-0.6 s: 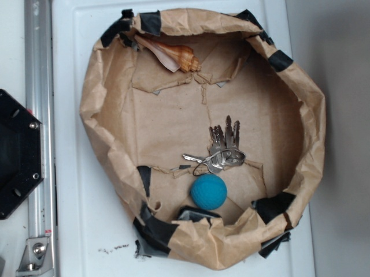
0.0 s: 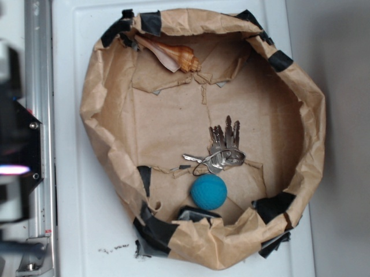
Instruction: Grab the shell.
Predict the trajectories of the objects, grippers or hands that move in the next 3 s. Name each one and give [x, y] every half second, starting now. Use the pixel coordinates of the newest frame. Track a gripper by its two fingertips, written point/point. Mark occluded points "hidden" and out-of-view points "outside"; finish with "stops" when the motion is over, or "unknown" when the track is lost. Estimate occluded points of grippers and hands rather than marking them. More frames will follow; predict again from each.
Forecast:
black robot gripper: outside outside [191, 93]/[195, 42] [170, 85]/[181, 39] [173, 77]/[185, 35] [175, 74]/[186, 40] [177, 70]/[187, 44]

